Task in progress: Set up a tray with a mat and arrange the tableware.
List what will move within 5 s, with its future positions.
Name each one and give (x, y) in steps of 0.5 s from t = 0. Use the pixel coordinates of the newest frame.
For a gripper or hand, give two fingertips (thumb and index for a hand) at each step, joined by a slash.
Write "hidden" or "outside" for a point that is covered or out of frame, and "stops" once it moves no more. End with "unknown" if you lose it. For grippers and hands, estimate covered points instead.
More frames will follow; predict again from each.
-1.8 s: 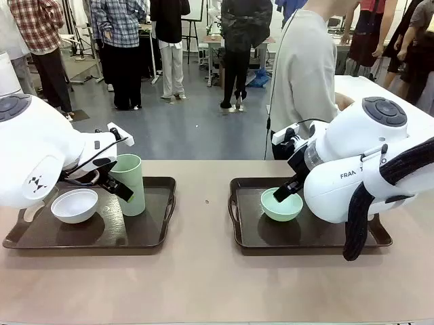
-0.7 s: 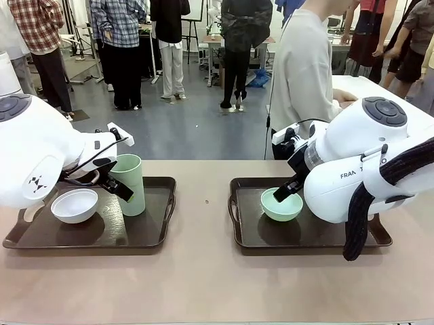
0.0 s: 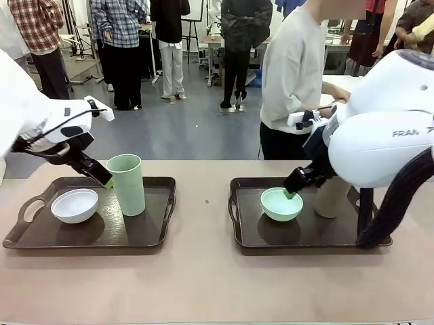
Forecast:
pale pink cloth mat: hidden (338, 114) (286, 119) (235, 123) (185, 125) (149, 130) (120, 137) (97, 145) (103, 141) (102, 140) (108, 139)
hand on the left: (342, 106)/(347, 112) (328, 108)/(328, 116) (275, 109)/(273, 118) (224, 110)/(220, 117) (178, 112)/(173, 115) (144, 115)/(140, 117) (113, 122)/(108, 124) (85, 132)/(74, 134) (84, 130)/(72, 135) (81, 126)/(69, 133) (87, 128)/(75, 134)
hand on the right: (341, 100)/(353, 100) (338, 105)/(346, 104) (290, 110)/(298, 111) (247, 115)/(251, 118) (201, 120)/(200, 126) (164, 130)/(162, 136) (138, 138)/(139, 144) (123, 137)/(128, 144) (133, 131)/(138, 137) (133, 129)/(138, 136) (137, 125)/(141, 132)
robot's left gripper: (110, 184)/(86, 169) (95, 202)/(72, 188) (95, 201)/(71, 187) (75, 205)/(56, 196) (34, 166)/(29, 176) outside outside stops
robot's right gripper: (313, 183)/(286, 193) (345, 216)/(311, 224) (345, 216)/(311, 224) (373, 219)/(338, 222) (423, 214)/(405, 196) outside outside stops

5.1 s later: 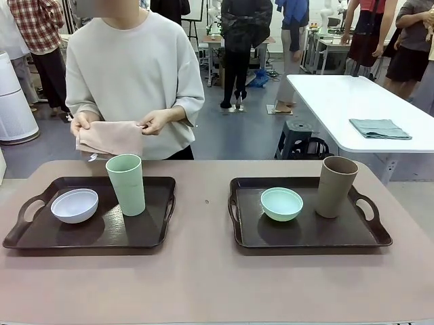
pale pink cloth mat: (109, 139) (116, 135) (119, 133) (126, 128) (132, 129) (134, 139) (136, 139) (137, 139) (139, 139) (140, 139) (136, 136)
hand on the left: (88, 128)/(77, 134) (95, 121)/(83, 126) (111, 106)/(107, 112) (119, 102)/(118, 108) (116, 109)/(113, 116) (127, 108)/(123, 119) (133, 106)/(127, 119) (133, 107)/(129, 119) (131, 108)/(131, 118) (130, 108)/(132, 117) (113, 103)/(112, 109)
hand on the right: (138, 124)/(142, 131) (147, 123)/(151, 131) (145, 124)/(145, 131) (139, 116)/(138, 122) (139, 108)/(137, 115) (136, 108)/(135, 118) (136, 109)/(134, 117) (136, 109)/(135, 116) (135, 109)/(135, 115) (134, 108)/(136, 114) (149, 109)/(151, 115)
robot's left gripper: outside outside outside outside outside outside outside (19, 137)/outside (39, 162)/(5, 163) (47, 162)/(14, 164) (49, 169)/(15, 173)
robot's right gripper: outside outside outside (410, 165)/(397, 149) (314, 135)/(297, 143) (278, 143)/(263, 159) (278, 141)/(263, 156) (215, 146)/(206, 163) (188, 167)/(184, 184) (186, 165)/(181, 183) (175, 162)/(171, 181)

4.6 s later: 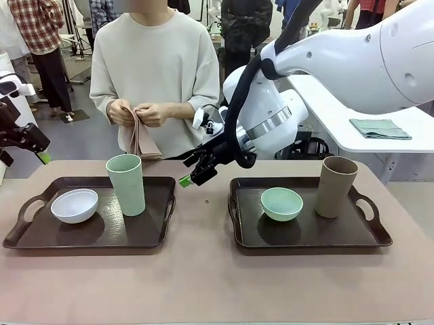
pale pink cloth mat: (140, 139) (135, 136) (130, 132) (126, 129) (126, 129) (126, 129) (127, 130) (128, 132) (130, 133) stops
hand on the left: (130, 108)/(132, 117) (108, 102)/(106, 107) (86, 95)/(80, 97) (73, 90)/(65, 89) (96, 87)/(89, 89) (119, 85)/(114, 89) (128, 86)/(125, 92) (127, 91)/(125, 97) (127, 95)/(126, 102) (128, 95)/(125, 101) (130, 95)/(123, 99)
hand on the right: (135, 108)/(136, 113) (153, 110)/(155, 116) (170, 112)/(173, 118) (180, 111)/(183, 118) (160, 100)/(162, 108) (140, 88)/(140, 98) (132, 87)/(132, 96) (134, 92)/(133, 101) (135, 97)/(134, 105) stops
robot's left gripper: (46, 162)/(13, 164) (49, 171)/(14, 176) (52, 182)/(17, 187) (63, 191)/(30, 197) (67, 193)/(35, 199) (70, 194)/(38, 201) (68, 194)/(36, 202) (70, 198)/(39, 205) (65, 208)/(50, 211) (59, 210)/(54, 211) (57, 210)/(55, 211)
robot's right gripper: (186, 165)/(181, 183) (170, 162)/(166, 180) (152, 172)/(147, 190) (146, 179)/(141, 195) (146, 183)/(141, 198) (138, 186)/(133, 200) (128, 189)/(123, 204) (126, 189)/(122, 205) (124, 194)/(120, 203) stops

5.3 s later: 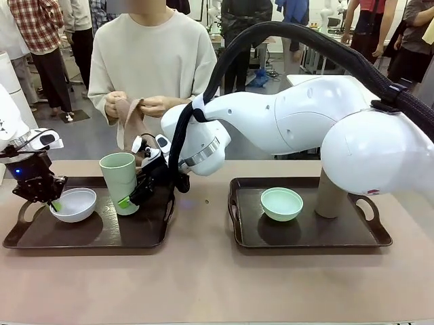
white bowl: (73, 205) (60, 179) (34, 136) (30, 131) stops
tall green cup: (120, 183) (128, 144) (125, 104) (126, 99) stops
pale pink cloth mat: (132, 132) (122, 120) (110, 118) (125, 115) (121, 110) (117, 121) (102, 168) (84, 218) (92, 227) stops
hand on the left: (126, 96)/(118, 101) (71, 83)/(64, 85) (85, 66)/(82, 72) (105, 49)/(102, 56) (79, 37)/(73, 44) (35, 74)/(27, 77) (19, 152)/(12, 156) (1, 227)/(0, 234) (42, 183)/(36, 190) (60, 174)/(47, 179) (99, 147)/(93, 150)
hand on the right: (142, 101)/(139, 107) (150, 86)/(151, 93) (158, 98)/(157, 105) (161, 107)/(158, 114) (172, 111)/(166, 125) (170, 94)/(173, 102) (159, 161)/(156, 170) (152, 227)/(155, 241) (164, 181)/(176, 194) (170, 173)/(180, 175) (193, 146)/(193, 152)
robot's left gripper: (57, 209)/(55, 210) (46, 189)/(44, 189) (11, 135)/(9, 135) stops
robot's right gripper: (123, 195)/(121, 201) (136, 156)/(131, 170) (139, 113)/(131, 130) stops

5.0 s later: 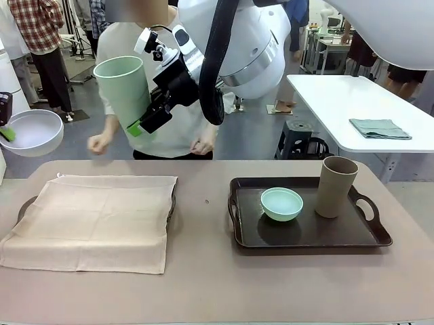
white bowl: (31, 133) (31, 133) (44, 159) (55, 179) (59, 185) (64, 188) (77, 197) (80, 202) stops
tall green cup: (126, 99) (126, 99) (129, 131) (130, 155) (129, 162) (129, 171) (130, 187) (128, 192) (130, 190) stops
hand on the left: (99, 147)/(93, 150) (135, 161)/(132, 167) outside outside outside outside (165, 158)/(161, 166) (261, 154)/(264, 160) (307, 144)/(310, 151) (360, 123)/(359, 131) (385, 126)/(387, 136)
hand on the right: (193, 146)/(193, 152) (224, 160)/(229, 166) (217, 161)/(222, 166) (213, 161)/(218, 167) outside (240, 154)/(243, 159) (248, 148)/(250, 154) outside outside outside (360, 114)/(369, 112)
robot's left gripper: (11, 138)/(9, 138) (11, 138)/(9, 138) (26, 166)/(24, 166) (39, 185)/(37, 185) (41, 188)/(39, 188) (47, 191)/(46, 191) (61, 201)/(60, 201) (67, 204)/(62, 204) (73, 205)/(49, 206) (71, 200)/(47, 201) (66, 184)/(41, 184)
robot's right gripper: (139, 115)/(132, 132) (139, 115)/(132, 132) (130, 132)/(125, 149) (132, 168)/(128, 183) (132, 171)/(128, 185) (133, 182)/(129, 196) (132, 194)/(128, 209) (131, 198)/(129, 214) (137, 196)/(133, 213) (161, 185)/(153, 200) (189, 182)/(175, 195)

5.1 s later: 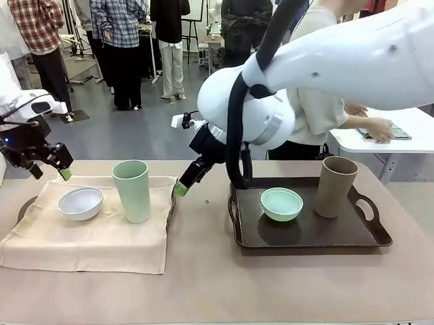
blue cloth mat: (380, 129) (380, 128) (358, 128) (344, 126) (303, 128) (273, 129) (263, 133) (273, 141) (279, 145) (279, 144) (275, 146)
hand on the left: (390, 127)/(393, 137) (391, 127)/(394, 135) (361, 125)/(362, 136) (346, 118)/(347, 129) outside (245, 122)/(236, 129) (244, 125)/(235, 131) (253, 131)/(243, 137) (258, 134)/(249, 140) (260, 131)/(250, 138) (257, 131)/(246, 137)
hand on the right: (360, 114)/(369, 112) (368, 117)/(378, 119) (355, 115)/(363, 119) (347, 114)/(353, 113) (309, 116)/(316, 115) (287, 119)/(295, 121) (281, 123)/(291, 129) (296, 129)/(305, 136) (304, 134)/(312, 140) (305, 133)/(313, 139) (301, 136)/(309, 142)
robot's left gripper: (66, 179)/(41, 178) (86, 154)/(61, 149) (97, 149)/(70, 144) (98, 149)/(71, 144) (98, 149)/(71, 144) (92, 152)/(64, 148) (66, 146)/(36, 148) (56, 137)/(27, 142) (26, 122)/(2, 138) outside outside
robot's right gripper: (195, 180)/(179, 192) (245, 166)/(217, 175) (278, 158)/(242, 167) (276, 157)/(240, 166) (276, 157)/(240, 166) (300, 151)/(263, 157) (405, 152)/(366, 147) outside/(406, 150) outside outside outside

